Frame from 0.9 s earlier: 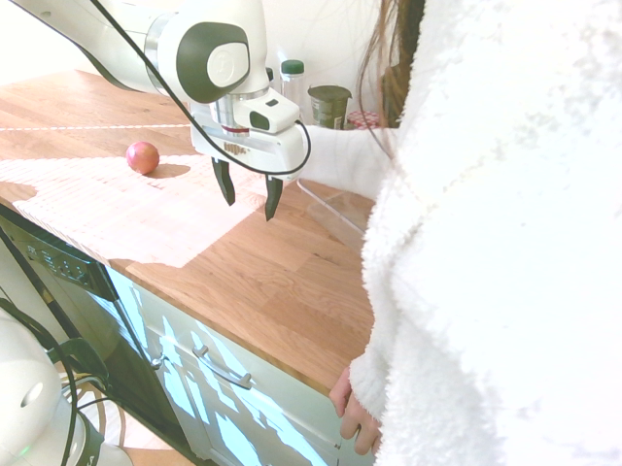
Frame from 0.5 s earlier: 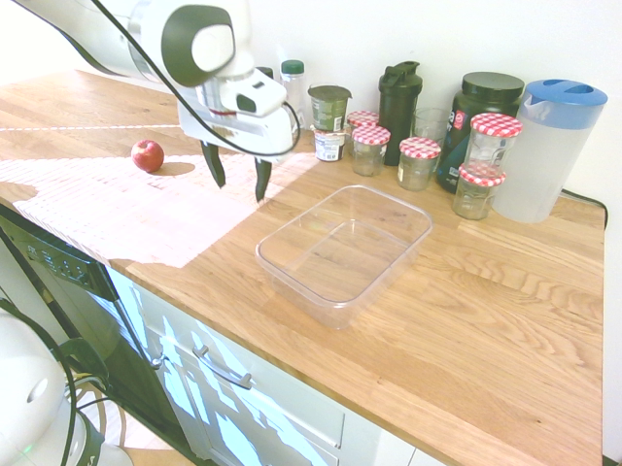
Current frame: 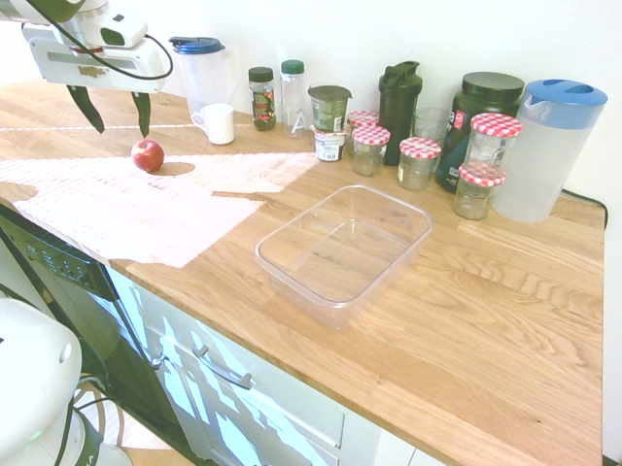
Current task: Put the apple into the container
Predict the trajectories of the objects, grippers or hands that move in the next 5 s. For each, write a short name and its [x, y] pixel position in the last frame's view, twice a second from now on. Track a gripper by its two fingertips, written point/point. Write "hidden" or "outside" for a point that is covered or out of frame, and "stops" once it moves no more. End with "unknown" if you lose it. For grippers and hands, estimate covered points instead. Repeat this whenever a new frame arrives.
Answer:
red apple: [148, 155] [148, 155] [148, 155] [148, 155] [151, 154] [192, 120] [280, 141] [344, 184] [348, 219] [351, 237] [353, 237]
gripper: [144, 134]/[104, 131] [144, 144]/[107, 145] [163, 143]/[130, 148] [168, 150]/[135, 155] [170, 152]/[142, 156] [219, 76]/[190, 77] [325, 132]/[293, 130] [373, 200]/[337, 193] [369, 243]/[335, 231] [373, 250]/[341, 237] [376, 248]/[342, 233]

